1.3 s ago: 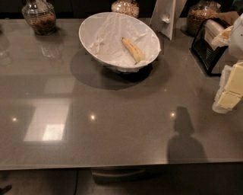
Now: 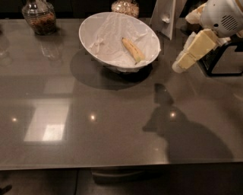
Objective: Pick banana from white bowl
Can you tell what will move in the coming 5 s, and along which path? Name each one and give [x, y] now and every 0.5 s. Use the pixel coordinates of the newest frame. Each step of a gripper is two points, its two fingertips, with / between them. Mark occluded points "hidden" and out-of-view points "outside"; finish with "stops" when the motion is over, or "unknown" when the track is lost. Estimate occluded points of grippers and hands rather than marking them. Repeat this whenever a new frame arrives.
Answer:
robot gripper: [178, 70]/[176, 66] [163, 58]/[161, 54] [155, 53]/[154, 49] [148, 52]/[148, 48] [139, 49]/[140, 45] [130, 47]/[132, 43] [128, 46]/[130, 43] [129, 47]/[132, 43] [129, 51]/[133, 46] [129, 54]/[135, 47] [129, 56]/[136, 49]

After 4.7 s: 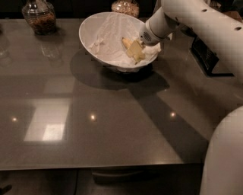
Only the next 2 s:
robot gripper: [129, 55]/[135, 48] [129, 57]/[137, 50] [131, 57]/[138, 51] [132, 56]/[138, 50] [134, 53]/[139, 47]

